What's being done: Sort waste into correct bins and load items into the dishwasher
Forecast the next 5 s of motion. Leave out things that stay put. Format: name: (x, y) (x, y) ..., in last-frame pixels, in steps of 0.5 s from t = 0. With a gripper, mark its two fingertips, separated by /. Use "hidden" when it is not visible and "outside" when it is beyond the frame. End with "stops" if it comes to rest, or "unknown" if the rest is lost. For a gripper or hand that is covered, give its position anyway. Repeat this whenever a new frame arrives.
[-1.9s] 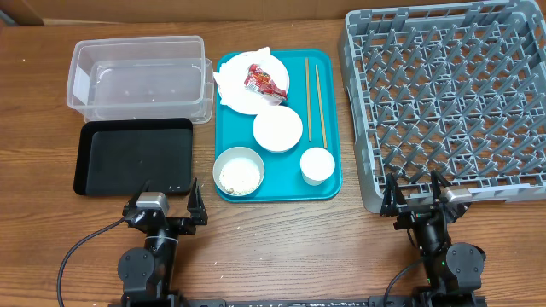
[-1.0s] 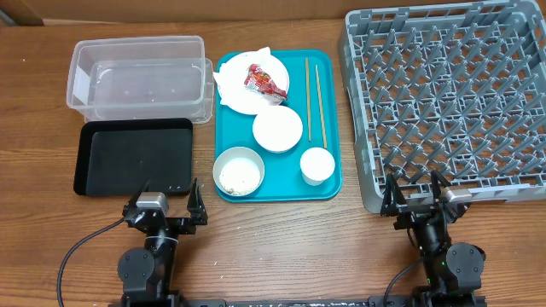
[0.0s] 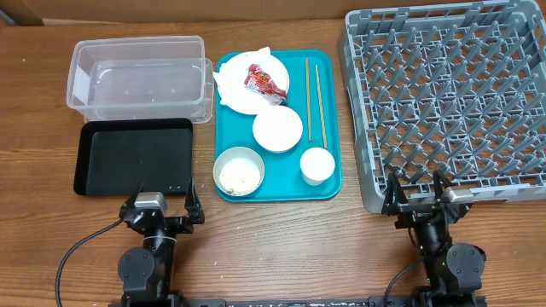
crumpled white napkin: (246, 81) (246, 81) (246, 81) (246, 81) (246, 81) (247, 83) (249, 87) (247, 85) (211, 65) (150, 72) (149, 85)
red snack wrapper: (264, 82) (264, 82) (264, 82) (264, 82) (264, 82) (269, 86) (274, 88) (270, 72) (225, 35) (155, 30) (153, 66)
robot's left gripper: (146, 181)/(191, 179) (140, 174)/(188, 173) (130, 103)/(185, 112) (207, 21)/(247, 43) (241, 55)/(269, 76) (242, 75)/(268, 94) (251, 90)/(256, 94) (246, 80)/(247, 80) (209, 46)/(209, 46) (144, 63)/(144, 63) (120, 70)/(157, 55)
robot's right gripper: (394, 175)/(437, 171) (397, 175)/(444, 165) (396, 143)/(445, 134) (369, 119)/(408, 116) (362, 128)/(400, 127) stops

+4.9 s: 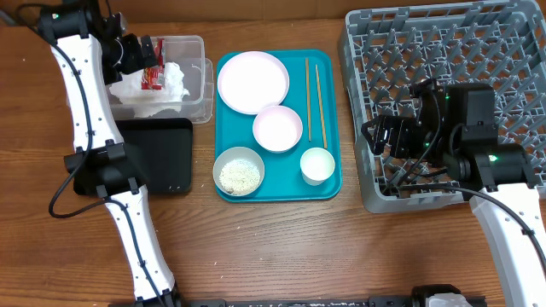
red snack wrapper: (153, 66) hidden hidden (156, 66) (168, 68) (175, 69) stops
grey-white bowl: (239, 171) (239, 171) (239, 171) (239, 171) (239, 171) (238, 170) (219, 152) (168, 145) (150, 137) (143, 129) (144, 129)
rice leftovers: (240, 176) (240, 176) (240, 176) (240, 176) (240, 176) (239, 175) (220, 157) (166, 153) (147, 159) (140, 165) (142, 166)
robot's left gripper: (124, 76)/(159, 61) (77, 26)/(131, 14) (176, 110)/(221, 113) (242, 140)/(259, 145) (254, 169)/(267, 173) (261, 179)/(261, 179) (247, 162)/(247, 162) (181, 141)/(182, 141) (148, 132)/(148, 132) (137, 125)/(137, 125) (135, 123)/(135, 123)

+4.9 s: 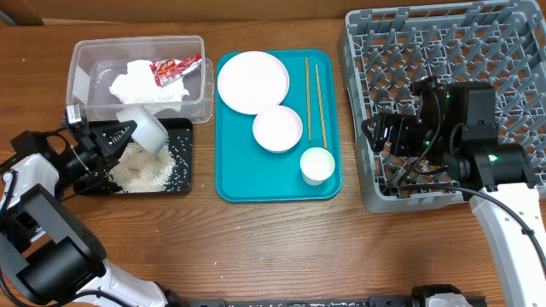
grey-white bowl: (143, 130) (150, 126) (168, 126) (218, 140) (236, 150) (239, 158) (242, 165) stops
white cup: (317, 166) (317, 166) (317, 166) (317, 166) (317, 166) (317, 166) (317, 166) (307, 143) (297, 117) (295, 104) (293, 99)
robot's left gripper: (136, 124)/(136, 124) (137, 121)/(137, 121) (142, 108)/(142, 108) (218, 112)/(218, 112) (260, 174)/(261, 174) (263, 140)/(292, 149) (294, 147)/(314, 159) (302, 160)/(302, 160) (280, 112)/(280, 112) (283, 102)/(283, 102) (285, 98)/(286, 98)
robot's right gripper: (364, 127)/(403, 127) (365, 128)/(403, 128) (364, 129)/(403, 128) (365, 129)/(403, 129) (364, 129)/(403, 129) (364, 128)/(403, 128) (364, 128)/(403, 128) (364, 129)/(403, 128) (335, 111)/(358, 107) (307, 122)/(310, 107) (305, 112)/(306, 102)

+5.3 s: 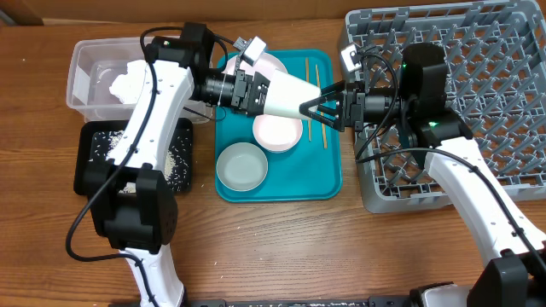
white cup: (291, 96) (342, 111) (395, 152) (401, 165) (395, 166) stops
small pale pink bowl: (277, 129) (277, 129) (277, 129) (277, 129) (277, 129) (277, 129) (279, 128) (283, 126) hidden (408, 10) (407, 22)
robot's left gripper: (286, 103)/(290, 99) (214, 89)/(222, 80) (209, 99)/(224, 93) (209, 102)/(225, 96) (205, 90)/(221, 86) (156, 58)/(189, 55) (141, 63)/(183, 56) stops
robot's right gripper: (305, 110)/(307, 101) (361, 114)/(375, 123) (407, 152)/(432, 163) (396, 161)/(421, 171) (387, 135)/(424, 148) (317, 112)/(343, 119) (298, 132)/(310, 136) (306, 139)/(306, 139) (409, 18)/(410, 18) (416, 26)/(416, 26) (429, 31)/(429, 31)

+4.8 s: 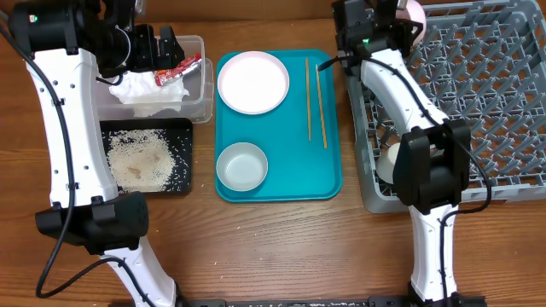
grey-white bowl: (242, 166) (242, 166) (242, 166) (242, 166) (242, 166) (242, 166) (242, 167) (240, 169) (239, 170) (239, 170) (285, 122)
white cup: (395, 163) (397, 163) (396, 163) hidden hidden hidden (405, 170) stops
small pale pink bowl: (407, 20) (408, 26) (398, 28) (382, 36) (368, 47) (361, 55) hidden (359, 56) (359, 56) (359, 56) hidden
robot's right gripper: (422, 30)/(422, 30) (421, 32)/(421, 32) (416, 37)/(416, 37) (386, 41)/(397, 41) (361, 61)/(377, 57) (337, 63)/(367, 61) (291, 85)/(320, 87) (263, 152)/(280, 153) (264, 153)/(284, 153) (251, 164)/(265, 161) (281, 156)/(281, 156)

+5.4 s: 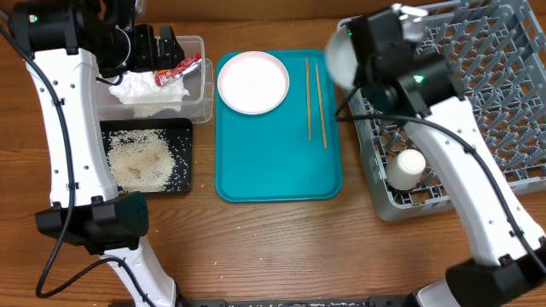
grey-white bowl: (346, 58) (400, 64) (419, 68) (414, 69) (405, 73) (395, 81) (389, 91) (383, 101) (380, 107) stops
robot's right gripper: (390, 66)/(391, 66) (434, 82)/(434, 82) (429, 89)/(429, 89) (426, 93)/(426, 93) (420, 96)/(420, 96) (402, 102)/(408, 105) (351, 103)/(383, 110) (272, 81)/(299, 87) (267, 94)/(284, 103) (267, 99)/(279, 107) (277, 111)/(278, 111)

